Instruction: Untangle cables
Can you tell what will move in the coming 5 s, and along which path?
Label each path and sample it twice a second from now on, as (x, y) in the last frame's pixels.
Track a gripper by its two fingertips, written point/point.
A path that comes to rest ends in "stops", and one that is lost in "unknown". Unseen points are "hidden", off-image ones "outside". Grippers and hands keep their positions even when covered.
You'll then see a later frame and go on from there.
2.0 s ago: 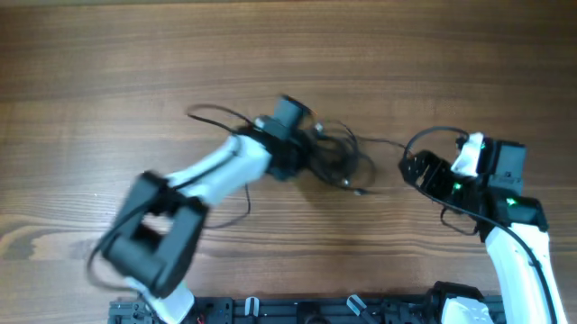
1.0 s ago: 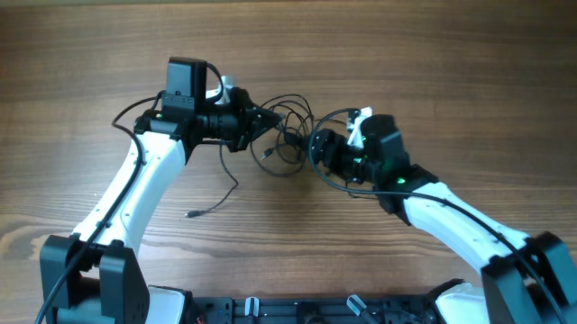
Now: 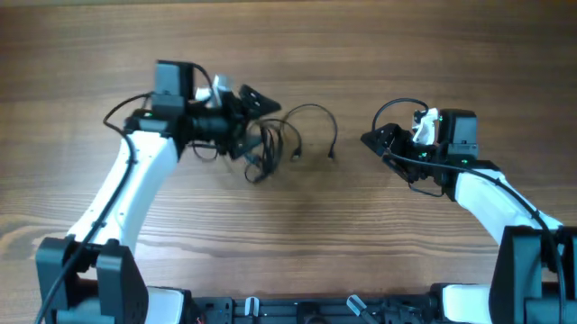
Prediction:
thick black cable: (252, 148) (239, 170) (227, 174) (228, 174) (235, 176) (238, 176) (239, 176) (241, 171) (237, 157) (239, 139) (242, 152)
black USB cable: (278, 144) (267, 154) (255, 160) (256, 160) (259, 160) (261, 159) (263, 159) (265, 156) (264, 148) (269, 134) (269, 140)
thin black cable: (274, 144) (267, 155) (252, 162) (253, 162) (259, 162) (261, 161) (263, 160) (264, 157) (263, 148) (267, 135) (268, 141)
robot's left gripper: (262, 140)/(279, 110) (199, 160)/(232, 131) (202, 157)/(232, 126) (223, 168)/(249, 138) (223, 184)/(241, 158) (221, 191)/(238, 168) (227, 183)/(235, 172) (235, 157)/(235, 157) (235, 145)/(235, 145) (256, 129)/(256, 129) (192, 180)/(219, 169)
robot's right gripper: (363, 137)/(384, 157) (349, 131)/(375, 134) (290, 172)/(315, 159) (297, 165)/(324, 157) (299, 167)/(325, 160) (299, 168)/(326, 161) (300, 169)/(326, 162) (292, 168)/(328, 168) (284, 166)/(307, 177) (272, 175)/(301, 175) (301, 169)/(329, 168)

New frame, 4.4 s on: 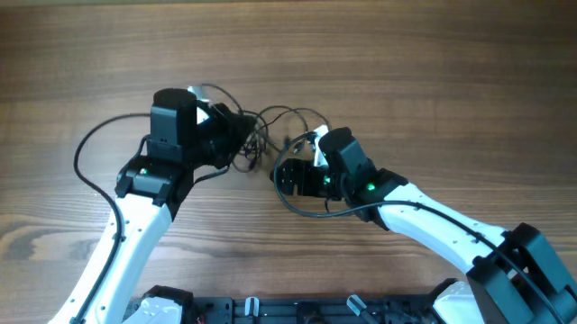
thick black cable: (238, 137) (241, 150) (245, 163) (248, 176) (248, 176) (241, 167) (240, 164) (247, 167) (255, 162) (227, 153) (231, 157)
black USB cable: (269, 133) (269, 139) (269, 145) (269, 151) (269, 151) (267, 149) (272, 150) (281, 155) (299, 153) (298, 144) (298, 160)
thin black cable: (267, 133) (267, 140) (268, 146) (269, 153) (269, 153) (267, 150) (270, 150) (279, 153) (294, 148) (288, 133) (278, 146)
robot's left gripper: (254, 120)/(254, 120) (210, 177)/(225, 173) (199, 169)/(215, 157) (228, 174)/(233, 168) (227, 167)/(229, 165) (223, 118)/(223, 118) (238, 119)/(238, 118) (243, 120)/(243, 120) (229, 115)/(229, 115) (172, 104)/(172, 104) (135, 109)/(135, 109)
robot's right gripper: (272, 175)/(300, 178) (301, 169)/(329, 168) (300, 169)/(329, 168) (301, 172)/(331, 171) (300, 172)/(332, 171) (296, 171)/(328, 175) (258, 168)/(287, 172) (260, 159)/(275, 175) (316, 178)/(316, 179) (382, 174)/(383, 175) (429, 150)/(442, 163)

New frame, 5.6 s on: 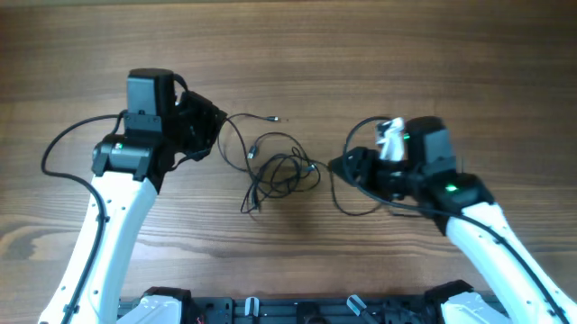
thick black cable: (236, 162) (238, 162) (243, 157) (185, 151) (147, 162) (214, 132) (244, 131) stops
black USB cable: (298, 178) (284, 175) (296, 167) (374, 157) (389, 175) (381, 180) (375, 173) (374, 171) (372, 170) (369, 168) (364, 170)
thin black cable: (266, 162) (266, 162) (278, 157) (347, 157) (364, 176) (358, 182) (351, 178) (348, 175) stops
robot's left gripper: (225, 115)/(225, 115) (235, 120)/(235, 120) (217, 118)/(217, 118) (94, 123)/(94, 123) (62, 125)/(62, 125) (235, 83)/(235, 83) (250, 88)/(250, 88) (243, 85)/(243, 84) (239, 92)/(239, 92) stops
robot's right gripper: (328, 168)/(345, 179) (276, 188)/(285, 195) (317, 172)/(317, 172) (477, 160)/(477, 161) (487, 170)/(487, 170) (385, 161)/(398, 169) (355, 131)/(373, 115) (349, 178)/(385, 192) (382, 179)/(427, 194) (361, 181)/(395, 212) (309, 156)/(334, 190)

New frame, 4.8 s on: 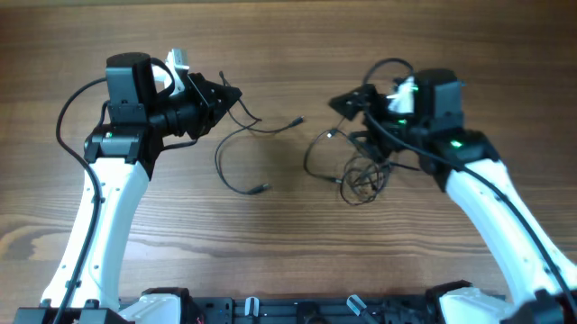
thick black cable: (248, 133) (248, 133) (248, 133) (249, 128) (250, 123) (251, 121) (251, 121) (251, 121) (245, 124) (257, 108) (329, 45)
black USB cable: (368, 167) (359, 176) (361, 176) (365, 161) (370, 146) (370, 142) (371, 152) stops
thin black cable: (350, 171) (343, 171) (343, 171) (347, 161) (352, 150) stops
robot's left gripper: (238, 94)/(239, 92) (236, 94)/(237, 92) (236, 100)/(237, 98) (236, 101)/(237, 98) (235, 101)/(237, 99) (235, 102)/(237, 98) (229, 107)/(236, 94) (181, 120)/(195, 83) (164, 130)/(180, 90) stops
robot's right gripper: (327, 105)/(347, 137) (311, 179)/(335, 219) (338, 177)/(349, 214) (338, 64)/(373, 95) (331, 112)/(371, 130) (307, 131)/(339, 166) (279, 57)/(306, 91) (239, 88)/(276, 77) (242, 124)/(261, 107) (257, 114)/(257, 113) outside

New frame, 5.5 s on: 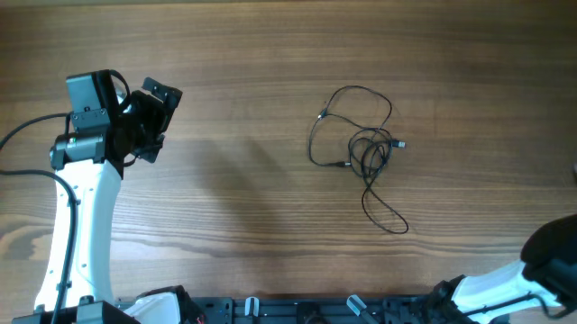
thick black cable: hidden (555, 171) (543, 167) stops
black USB cable: (368, 155) (368, 155) (368, 155) (368, 155) (361, 156) (327, 160) (318, 149) (329, 140) (339, 141) (346, 145) (352, 148)
thin black cable: (353, 148) (353, 148) (353, 148) (353, 148) (347, 147) (315, 146) (302, 137) (309, 128) (318, 128) (324, 131) (330, 134)
robot's left gripper: (163, 133)/(180, 93) (163, 133)/(180, 93) (163, 133)/(180, 93) (163, 133)/(180, 93) (163, 134)/(180, 93) (163, 133)/(180, 93) (164, 135)/(181, 95) (192, 136)/(216, 100) (233, 132)/(260, 102) (306, 128)/(329, 107) (337, 129)/(339, 128)
robot's right gripper: outside outside outside (417, 97)/(447, 125) (357, 148)/(382, 162) (323, 135)/(324, 135) (311, 123)/(312, 123) (379, 134)/(388, 137) (384, 123)/(421, 142) (403, 120)/(440, 146) (402, 119)/(439, 145)

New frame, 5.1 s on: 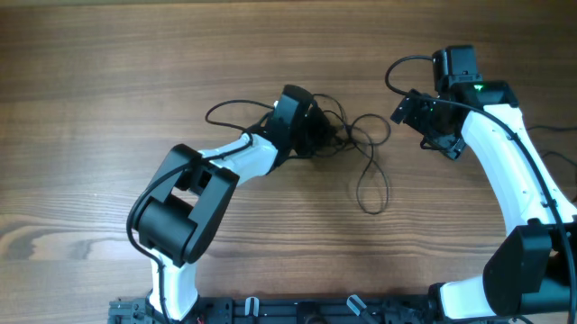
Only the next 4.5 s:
black USB cable: (353, 148) (326, 151) (350, 152) (387, 154) (424, 155) (469, 123) (529, 87) (540, 81) (536, 82) (532, 76)
thin black cable: (332, 135) (302, 136) (287, 138) (277, 139) (266, 140) (214, 147) (230, 146) (260, 144) (276, 143) (285, 142)
robot's left gripper: (336, 129)/(336, 129) (311, 117)/(311, 117) (308, 115)/(308, 115) (256, 103)/(256, 103) (162, 114)/(162, 114) (100, 171)/(100, 171) (157, 136)/(157, 136) (194, 136)/(194, 136) (209, 130)/(209, 130) (229, 133)/(229, 133)
robot's right gripper: (400, 118)/(438, 143) (351, 129)/(388, 134) (323, 162)/(346, 164) (385, 160)/(385, 160) (489, 147)/(489, 147) (542, 99)/(543, 99) outside outside (563, 45)/(573, 47) (506, 57)/(549, 68)

